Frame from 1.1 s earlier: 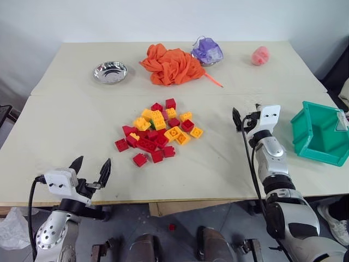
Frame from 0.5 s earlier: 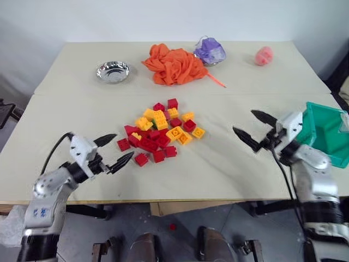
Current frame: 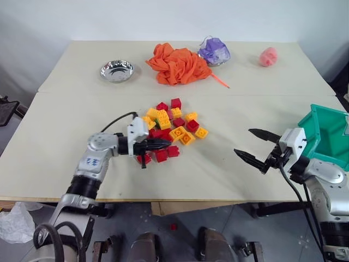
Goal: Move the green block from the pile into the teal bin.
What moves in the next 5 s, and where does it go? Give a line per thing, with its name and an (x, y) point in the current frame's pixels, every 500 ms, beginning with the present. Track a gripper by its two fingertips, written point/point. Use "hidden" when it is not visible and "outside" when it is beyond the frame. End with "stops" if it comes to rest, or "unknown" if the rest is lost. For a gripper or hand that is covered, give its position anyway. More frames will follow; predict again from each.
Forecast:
green block: (158, 123) (158, 121) (158, 119) (158, 120) (161, 119) (159, 119) (157, 119) (180, 121) (232, 140) (234, 141) (232, 140)
small yellow block: (147, 123) hidden (119, 104) (120, 102) (123, 102) (121, 101) (121, 102) (124, 101) (125, 101) (123, 101) (120, 102)
long yellow block: (164, 119) (159, 111) (151, 101) (153, 100) (155, 99) (154, 99) (154, 98) (158, 97) (159, 97) (157, 97) (154, 98)
square yellow block: (153, 114) (152, 112) (151, 111) (151, 111) (154, 111) (154, 110) (154, 109) (157, 107) (159, 108) (157, 108) (154, 108)
left gripper: (170, 141)/(172, 144) (169, 133)/(171, 135) (162, 126)/(164, 128) (134, 134)/(140, 142) (119, 125)/(134, 142) (150, 111)/(164, 124) (154, 112)/(164, 122) (181, 114)/(187, 125) (232, 124)/(235, 142) (202, 118)/(206, 141) (161, 126)/(166, 152)
right gripper: (233, 149)/(248, 129) (228, 149)/(244, 130) (224, 148)/(239, 129) (219, 151)/(232, 130) (217, 150)/(229, 127) (219, 148)/(232, 126) (224, 151)/(239, 129) (241, 149)/(259, 128) (261, 148)/(286, 131) (253, 151)/(272, 132) (237, 150)/(243, 130)

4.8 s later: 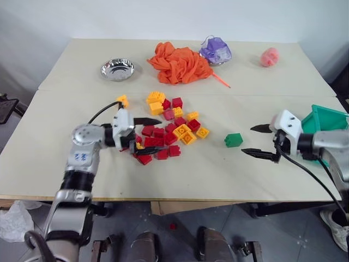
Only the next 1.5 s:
green block: (233, 140) (229, 139) (226, 139) (291, 122)
left gripper: (162, 122)/(167, 147) (159, 133)/(164, 160) (162, 134)/(167, 163) (180, 131)/(186, 158)
right gripper: (241, 150)/(250, 129) (232, 151)/(233, 132) (228, 147)/(229, 133) (287, 131)/(294, 121)

